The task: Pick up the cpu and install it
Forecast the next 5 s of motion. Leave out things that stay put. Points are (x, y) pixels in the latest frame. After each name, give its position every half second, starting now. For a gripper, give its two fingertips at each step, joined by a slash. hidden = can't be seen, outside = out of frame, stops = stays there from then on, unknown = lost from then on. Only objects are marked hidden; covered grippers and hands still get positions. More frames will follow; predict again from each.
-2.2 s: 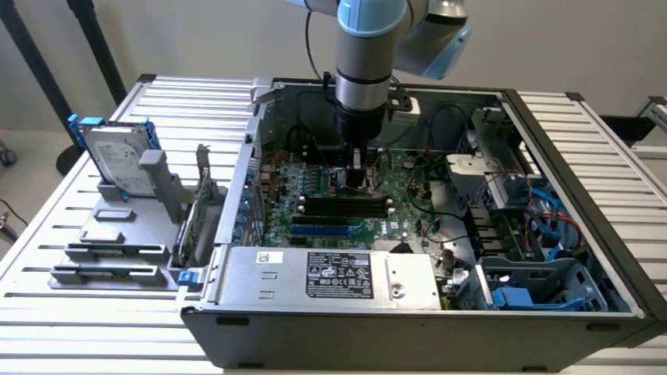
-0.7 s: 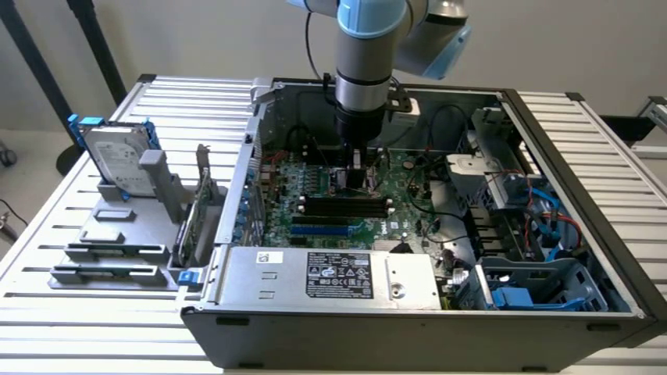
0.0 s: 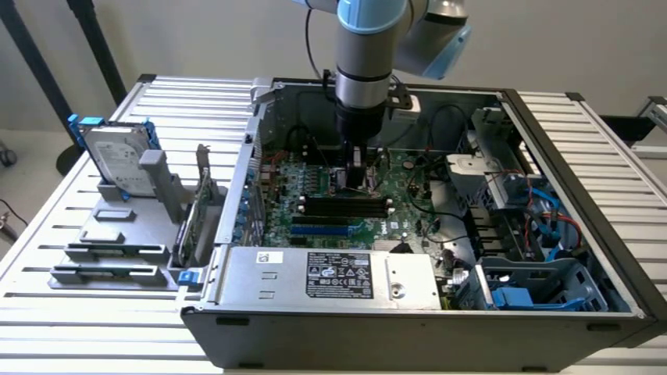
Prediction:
gripper: (351, 194)/(350, 173) (349, 191)/(348, 170) (345, 188)/(344, 167) (339, 182)/(339, 170) (332, 176)/(332, 174) (329, 175)/(329, 174) (329, 175)/(329, 174) (329, 175)/(329, 174) (331, 174)/(331, 174) (343, 171)/(343, 171) (356, 165)/(356, 165)

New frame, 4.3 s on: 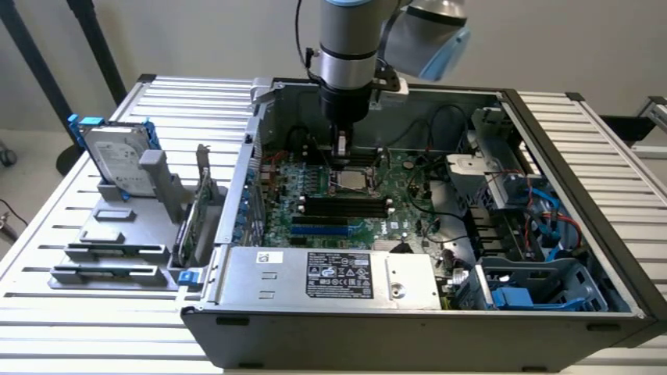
gripper: (337, 172)/(337, 172) (351, 168)/(351, 168) (365, 160)/(365, 160) (379, 153)/(379, 153) (388, 152)/(388, 151) (395, 152)/(395, 151) (399, 153)/(399, 153) (398, 157)/(398, 157) (397, 161)/(397, 161) (393, 162)/(392, 162) (383, 162)/(383, 162)

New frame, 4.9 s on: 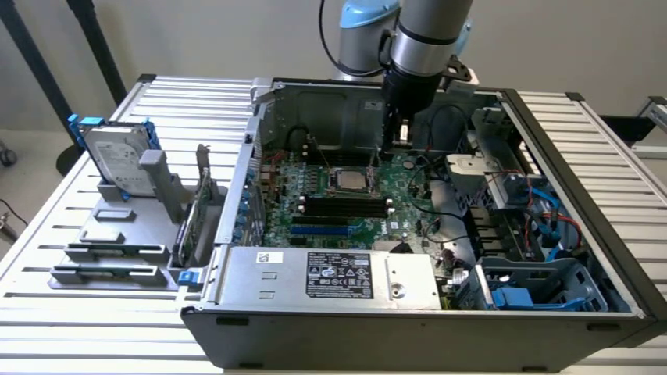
gripper: (385, 162)/(385, 162) (374, 162)/(374, 162) (366, 163)/(365, 162) (360, 163)/(360, 163) (352, 163)/(352, 163) (343, 162)/(343, 162) (332, 162)/(332, 161) stops

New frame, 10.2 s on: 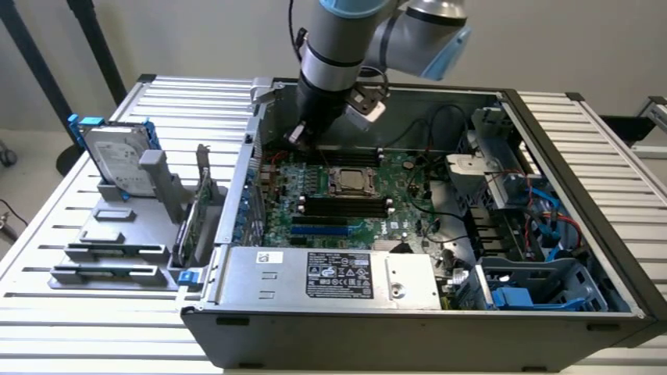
metal CPU socket locking lever: (321, 153) (321, 153) (321, 153) (321, 153) (322, 153) (322, 153) (324, 152) (325, 151) (328, 150) (332, 151) (339, 153)
gripper: (306, 156)/(306, 156) (304, 154)/(304, 154) (305, 152)/(305, 152) (307, 151)/(307, 150) (309, 149)/(309, 148) (311, 147)/(311, 147) (312, 145)/(312, 145) (314, 144)/(315, 144) (319, 145)/(319, 144) (323, 145)/(324, 144) (328, 145)/(328, 145)

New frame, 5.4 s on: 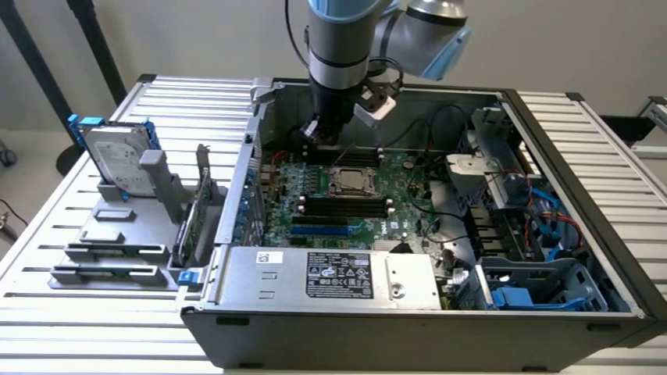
gripper: (330, 146)/(331, 146) (331, 149)/(331, 149) (332, 153)/(332, 153) (334, 155)/(334, 155) (334, 156)/(334, 156) (333, 157)/(333, 157) (333, 159)/(333, 159) stops

